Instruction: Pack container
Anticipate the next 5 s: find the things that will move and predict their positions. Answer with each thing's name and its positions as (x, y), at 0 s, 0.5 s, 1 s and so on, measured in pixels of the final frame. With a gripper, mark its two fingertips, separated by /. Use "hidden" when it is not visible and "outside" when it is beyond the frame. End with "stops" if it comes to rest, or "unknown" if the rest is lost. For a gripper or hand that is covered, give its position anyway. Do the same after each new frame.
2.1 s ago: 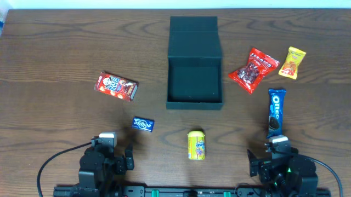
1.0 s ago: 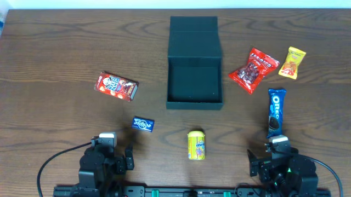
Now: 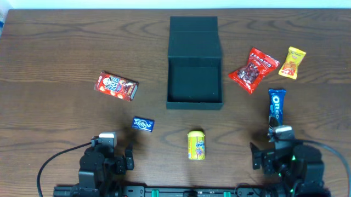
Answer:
right gripper: (252, 144)/(295, 142) (250, 114)/(293, 116) (249, 86)/(291, 92) (249, 64)/(284, 81) (246, 52)/(276, 75) (241, 57)/(267, 78) (239, 62)/(263, 82) (237, 64)/(261, 83) (238, 65)/(260, 82) (241, 66)/(258, 79) (243, 67)/(256, 77)

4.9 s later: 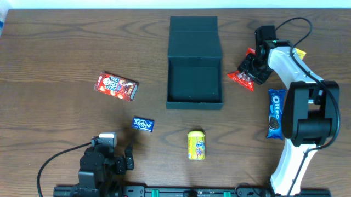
red Hacks candy bag: (251, 68) (251, 68) (250, 67) (243, 65) (217, 72) (206, 76) (206, 78) (206, 80) (206, 81) stops
right gripper: (242, 67)/(256, 78) (244, 68)/(254, 76) (243, 67)/(253, 73) (237, 66)/(247, 69) (212, 73)/(222, 74) (201, 77)/(212, 77) (200, 78)/(212, 79) (200, 80)/(212, 80) (206, 84)/(224, 85) (217, 90)/(245, 91) (228, 95)/(265, 98)

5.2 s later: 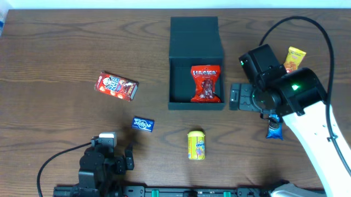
right gripper: (233, 97)/(273, 101) (243, 101)/(281, 106) (254, 104)/(288, 112) (262, 107)/(294, 116) (261, 108)/(291, 117) (260, 109)/(289, 117) (264, 110)/(284, 115) (266, 110)/(281, 114) stops

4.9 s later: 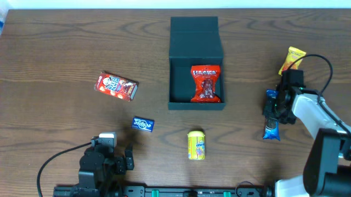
blue Oreo pack: (273, 114) (261, 107) (235, 93) (209, 80) (194, 77) (192, 80) (192, 82) (191, 83) (189, 83) stops
right gripper: (265, 111)/(279, 114) (254, 104)/(267, 107) (228, 91)/(241, 93) (202, 79)/(215, 79) (187, 75)/(201, 75) (185, 78)/(199, 78) (185, 81)/(199, 81) (183, 81)/(200, 81) (180, 76)/(202, 76) (192, 69)/(219, 69) (222, 92)/(251, 92)

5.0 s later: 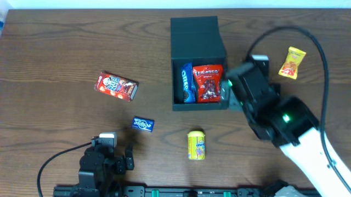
left gripper: (88, 149)/(131, 144) (88, 149)/(131, 144) (88, 149)/(131, 144) (89, 148)/(132, 144) (96, 144)/(139, 141) (97, 141)/(139, 136) (101, 128)/(137, 109) (105, 107)/(133, 79) (105, 96)/(130, 66) (105, 95)/(127, 67) (106, 94)/(123, 68)
right gripper: (224, 94)/(253, 94) (256, 116)/(284, 125) (256, 120)/(284, 129) (254, 128)/(283, 136) stops

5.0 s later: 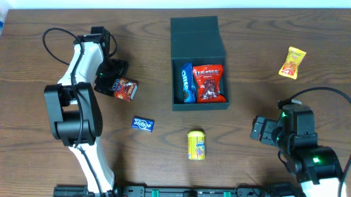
red Hello Panda box: (116, 86) (116, 86) (117, 86) (121, 86) (135, 83) (155, 76) (186, 72) (183, 70) (184, 73) (185, 76) (183, 77)
left gripper: (106, 94)/(123, 68) (108, 95)/(123, 70) (110, 94)/(121, 73) (113, 92)/(123, 76) (126, 85)/(140, 75) (145, 74)/(165, 70) (177, 70)/(197, 72) (174, 68)/(194, 70) (175, 71)/(195, 72) (176, 74)/(195, 74) (173, 75)/(193, 76)

